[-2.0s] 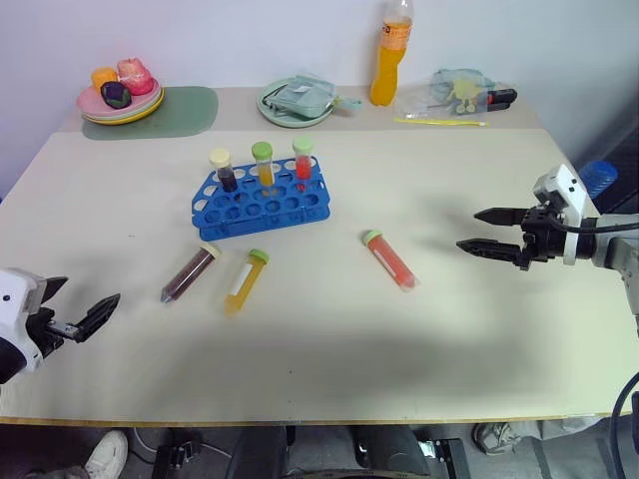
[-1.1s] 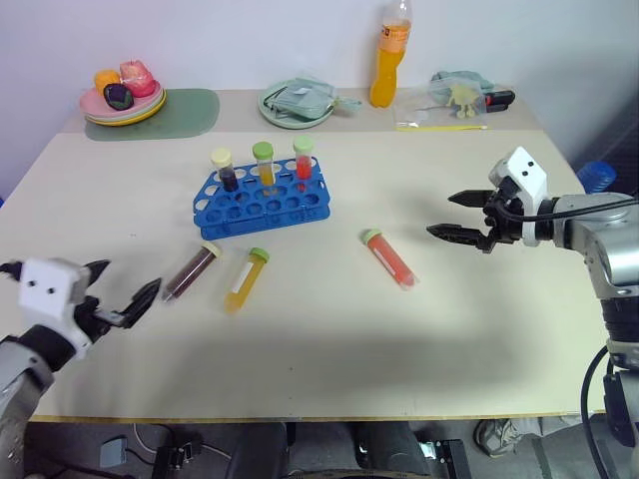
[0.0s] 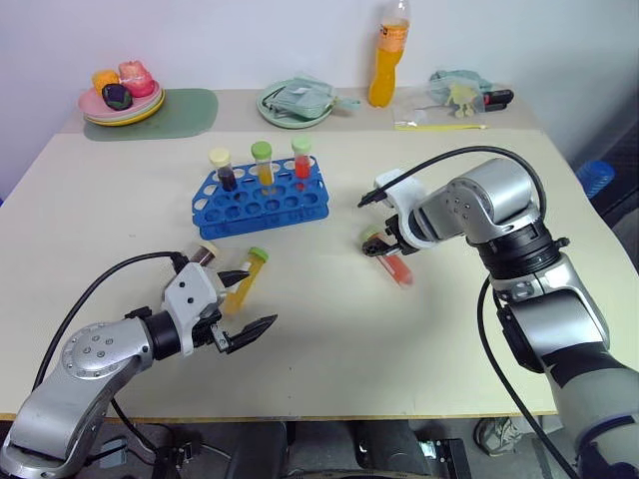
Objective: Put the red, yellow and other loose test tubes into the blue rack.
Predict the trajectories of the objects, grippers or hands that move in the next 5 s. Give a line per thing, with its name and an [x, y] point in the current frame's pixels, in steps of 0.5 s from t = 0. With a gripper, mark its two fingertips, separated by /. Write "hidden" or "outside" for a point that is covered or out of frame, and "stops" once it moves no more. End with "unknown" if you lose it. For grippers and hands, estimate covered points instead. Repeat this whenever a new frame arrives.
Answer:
red test tube with green cap: [387, 258] [385, 258] [327, 180] [288, 177] [300, 166] [291, 169] [295, 170] [297, 176] [300, 190] stops
left gripper: [251, 273]/[279, 314] [250, 274]/[278, 315] [222, 264]/[256, 299] [177, 233]/[222, 251] [177, 236]/[223, 254] [180, 234]/[226, 253] [181, 234]/[228, 253] [181, 233]/[228, 252] [181, 234]/[228, 253] [183, 229]/[228, 248] [225, 263]/[258, 275]
right gripper: [387, 227]/[363, 249] [389, 242]/[372, 254] [327, 169]/[310, 183] [298, 167]/[275, 171] [309, 154]/[288, 158] [298, 157]/[277, 163] [301, 156]/[281, 162] [303, 164]/[283, 170] [312, 161]/[274, 181] [353, 155]/[325, 187] [336, 240]/[338, 293]

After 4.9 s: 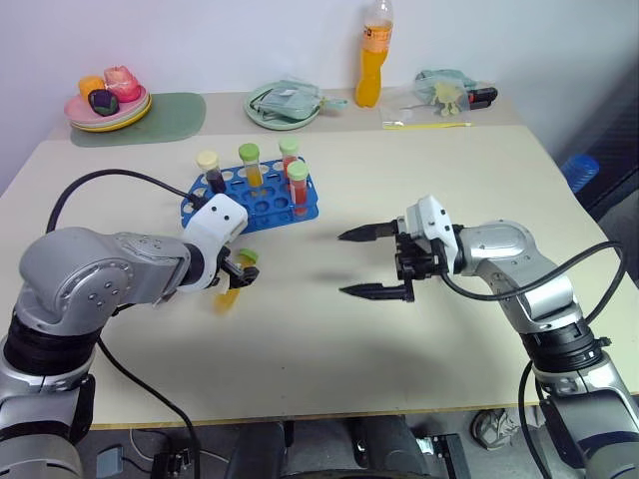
red test tube with green cap: [299, 190] [310, 189] stops
yellow test tube with green cap: [236, 282] [246, 278] [229, 212] [232, 151] [270, 165] [280, 175] [281, 177] [276, 194] stops
dark brown test tube with cream cap: [181, 274] [190, 272] [190, 272] [198, 266] [198, 266] [198, 266] [198, 266] [196, 267] [194, 268] [192, 270] [192, 250]
left gripper: [222, 260]/[257, 273] [240, 271]/[262, 281] [220, 207]/[242, 212] [222, 144]/[246, 142] [258, 151]/[280, 152] [268, 163]/[290, 165] [270, 164]/[291, 167] [246, 162]/[296, 171] [174, 237]/[226, 242] [176, 255]/[208, 276] [179, 239]/[206, 254]
right gripper: [337, 237]/[338, 289] [330, 250]/[334, 305] [324, 241]/[323, 295] [308, 229]/[300, 279] [313, 221]/[300, 267] [316, 220]/[302, 266] [316, 219]/[302, 265] [315, 218]/[300, 264] [319, 215]/[307, 262] [307, 247]/[313, 308] [303, 251]/[307, 312]

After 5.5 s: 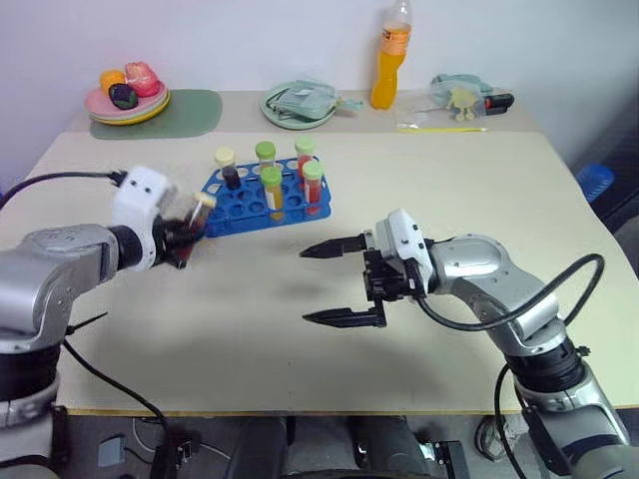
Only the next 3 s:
dark brown test tube with cream cap: [193, 231] [214, 180] [237, 176] [239, 179] [234, 187] [231, 199] [233, 199]
left gripper: [182, 224]/[205, 233] [204, 169]/[226, 170] [227, 166]/[249, 168] [229, 171]/[251, 175] [221, 174]/[249, 181] [195, 184]/[242, 201] [118, 224]/[174, 238]
right gripper: [299, 254]/[302, 316] [289, 229]/[281, 282] [291, 228]/[280, 280] [291, 229]/[280, 281] [291, 229]/[280, 281] [302, 224]/[290, 276] [345, 208]/[332, 252]

